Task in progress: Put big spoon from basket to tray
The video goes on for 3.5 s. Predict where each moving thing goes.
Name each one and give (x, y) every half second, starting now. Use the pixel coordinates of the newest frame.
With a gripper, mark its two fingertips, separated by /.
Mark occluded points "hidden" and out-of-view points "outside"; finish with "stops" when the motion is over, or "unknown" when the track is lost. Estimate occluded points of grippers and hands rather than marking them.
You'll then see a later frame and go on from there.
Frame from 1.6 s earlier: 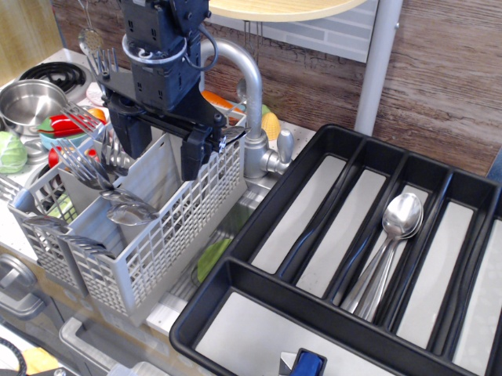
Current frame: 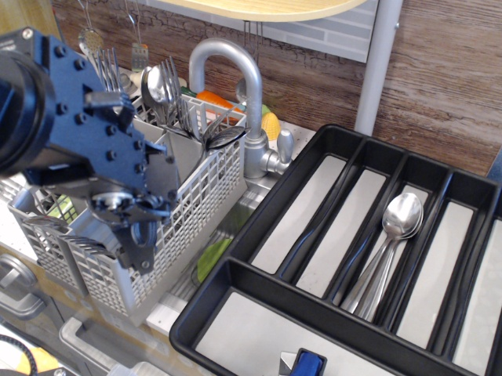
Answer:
big silver spoon: hidden hidden hidden (120, 218) (131, 170) (184, 137) (287, 178) (353, 190)
black robot gripper: (125, 215)/(144, 266) (122, 223)/(134, 255) (116, 216)/(125, 234) (108, 189)/(116, 201) (117, 130)/(125, 141) (171, 75)/(179, 89) (279, 114)/(286, 127) (348, 128)/(355, 141)

